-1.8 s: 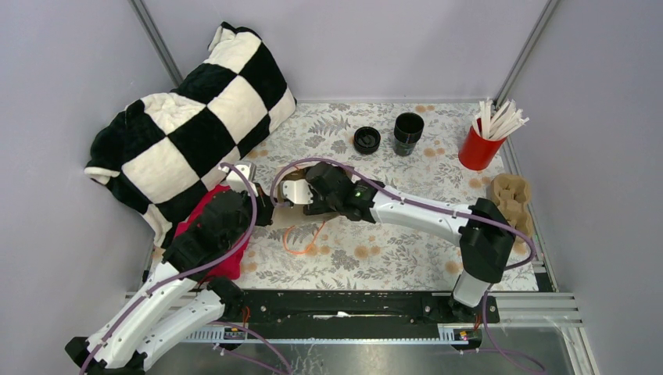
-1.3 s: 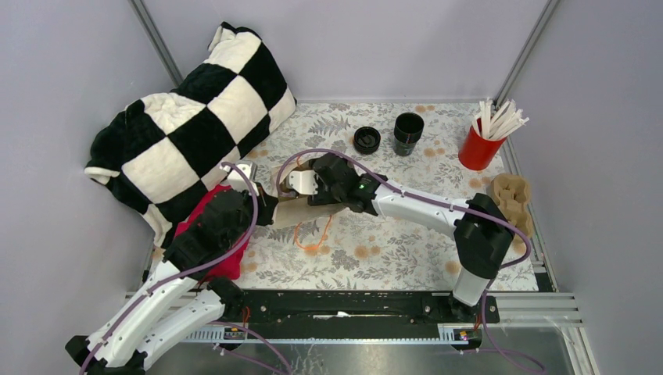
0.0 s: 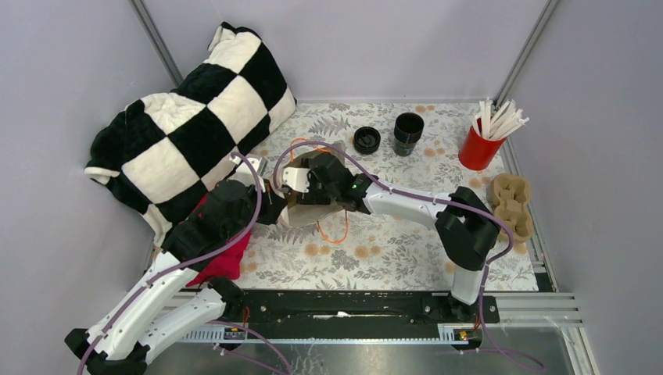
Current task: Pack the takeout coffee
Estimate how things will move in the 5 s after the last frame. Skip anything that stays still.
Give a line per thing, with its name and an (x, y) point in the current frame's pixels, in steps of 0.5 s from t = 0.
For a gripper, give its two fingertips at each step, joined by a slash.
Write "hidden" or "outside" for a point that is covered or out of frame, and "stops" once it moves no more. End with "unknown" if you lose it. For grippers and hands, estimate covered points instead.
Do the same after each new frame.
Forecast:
brown paper bag with orange handles: (314, 189) (312, 191) (310, 194) (305, 196) (300, 194) (296, 193) (296, 192) (305, 196) (310, 201) (311, 202) (326, 187)
black lidded coffee cup: hidden hidden hidden hidden hidden hidden hidden hidden hidden (322, 202) (339, 193)
robot's left gripper: (286, 201)/(286, 201) (295, 209)/(295, 209) (289, 211)/(289, 211) (271, 204)/(271, 204) (248, 195)/(265, 193) (227, 183)/(252, 180) (223, 185)/(250, 183) (230, 183)/(256, 181) (239, 182)/(264, 179) (241, 179)/(264, 176) (257, 178)/(281, 176)
robot's right gripper: (314, 190)/(317, 167) (324, 205)/(326, 181) (326, 213)/(329, 189) (319, 212)/(321, 188) (314, 210)/(315, 187) (299, 211)/(302, 189) (299, 210)/(303, 187) (306, 211)/(311, 189) (314, 217)/(323, 190) (305, 202)/(321, 175) (305, 174)/(331, 152)

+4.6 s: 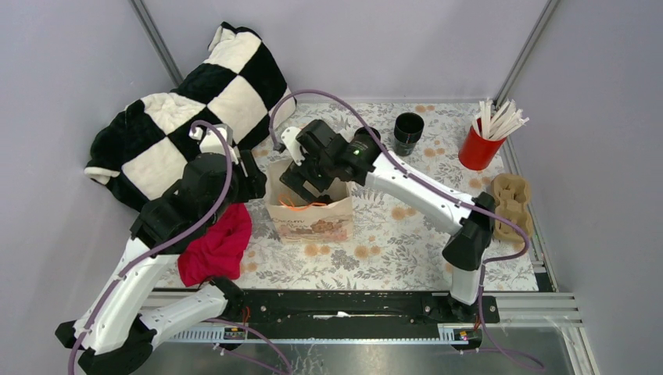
brown paper bag with orange handles: (311, 202) (331, 181) (352, 175) (365, 175) (367, 169) (368, 168) (368, 168) (354, 174) (344, 181) (339, 185) (336, 185)
black lidded coffee cup: (322, 202) (346, 190) (359, 189) hidden hidden hidden hidden hidden (350, 188) (346, 193) hidden
robot's left gripper: (243, 178)/(265, 175) (260, 178)/(283, 176) (273, 172)/(299, 171) (285, 147)/(312, 146) (316, 117)/(343, 115) (330, 128)/(345, 127) (339, 133)/(339, 133) (320, 148)/(320, 148) (311, 166)/(311, 166) (304, 173)/(304, 173) (301, 171)/(301, 171)
robot's right gripper: (303, 196)/(320, 170) (309, 171)/(337, 151) (306, 180)/(334, 161) (309, 184)/(336, 165) (336, 155)/(369, 138) (376, 135)/(413, 122) (372, 141)/(396, 130) (360, 163)/(364, 158) (335, 194)/(337, 188) (336, 197)/(338, 191) (337, 211)/(339, 202)

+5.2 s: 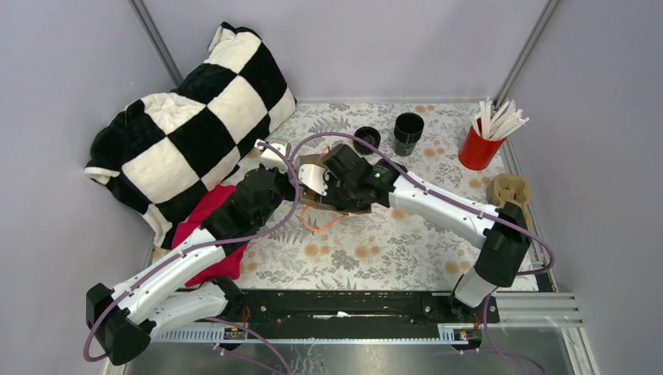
brown paper bag with orange handles: (335, 184) (332, 184) (330, 189) (331, 187) (331, 187) (335, 184) (336, 183) (333, 179) (331, 174) (330, 169) (328, 167)
robot's right gripper: (336, 200)/(338, 189) (333, 202)/(336, 181) (334, 209)/(340, 182) (337, 206)/(343, 177) (339, 204)/(345, 175) (342, 193)/(347, 172) (344, 190)/(350, 171) (335, 182)/(344, 164) (330, 180)/(343, 158) (328, 183)/(340, 159) (320, 176)/(336, 158)

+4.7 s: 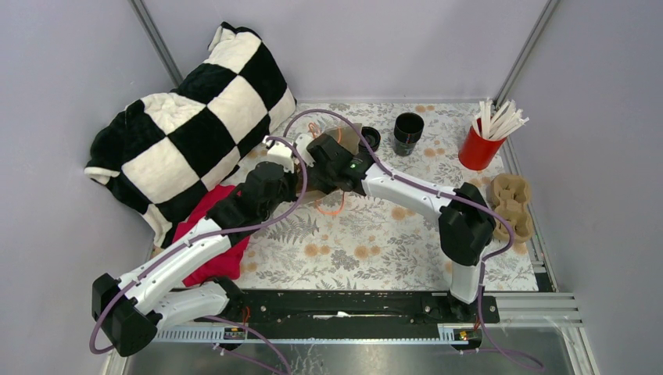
brown paper bag with orange handles: (328, 166) (328, 168) (329, 175) (330, 186) (331, 187) (329, 186) (329, 182) stops
robot's right gripper: (324, 180)/(338, 158) (320, 175)/(333, 159) (332, 192)/(340, 171) (336, 205)/(338, 178) (336, 197)/(336, 177) (340, 196)/(339, 169) (339, 193)/(337, 166) (334, 187)/(333, 164) (335, 184)/(334, 167) (338, 181)/(339, 166) (334, 187)/(338, 163)

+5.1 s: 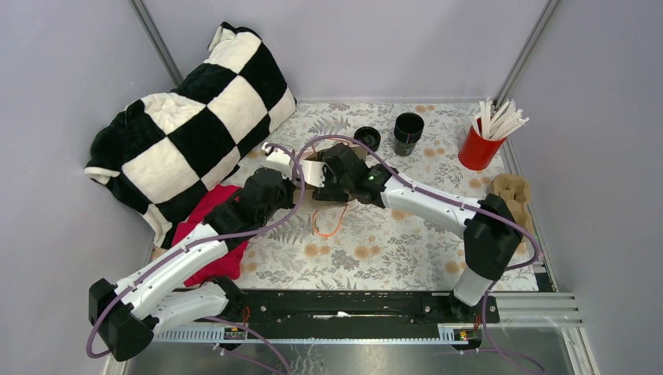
brown paper bag with orange handles: (329, 177) (330, 180) (334, 191) (329, 191) (328, 189) (330, 185) (329, 181) (328, 178) (329, 182) (329, 179) (330, 184)
black lidded coffee cup: hidden hidden hidden hidden hidden hidden hidden (325, 178) (326, 178) (325, 181) (336, 191)
robot's left gripper: (295, 185)/(295, 185) (294, 188)/(294, 188) (306, 201)/(306, 201) (296, 201)/(296, 201) (294, 199)/(294, 199) (294, 197)/(294, 197) stops
robot's right gripper: (333, 188)/(336, 163) (332, 195)/(332, 168) (339, 212)/(336, 181) (336, 213)/(331, 184) (332, 202)/(328, 177) (330, 191)/(328, 178) (333, 193)/(334, 186) (334, 190)/(337, 185) (332, 177)/(337, 171) (325, 191)/(336, 176) (328, 203)/(340, 180)

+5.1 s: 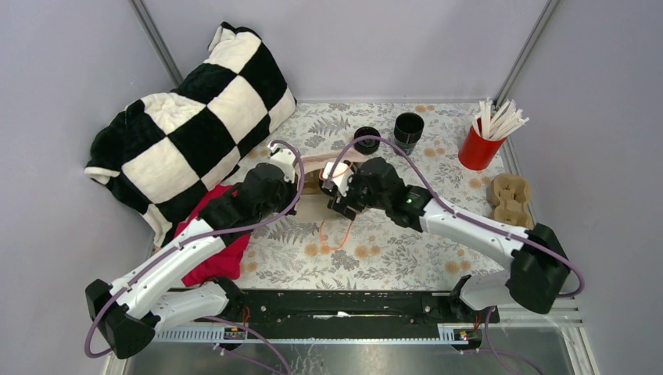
robot's right gripper: (333, 205)/(341, 181) (333, 207)/(336, 175) (327, 207)/(344, 183) (341, 209)/(347, 189) (340, 207)/(342, 182) (340, 205)/(339, 188) (332, 198)/(337, 169) (329, 195)/(335, 174) (330, 192)/(335, 176) (334, 188)/(339, 175) (333, 185)/(339, 173)

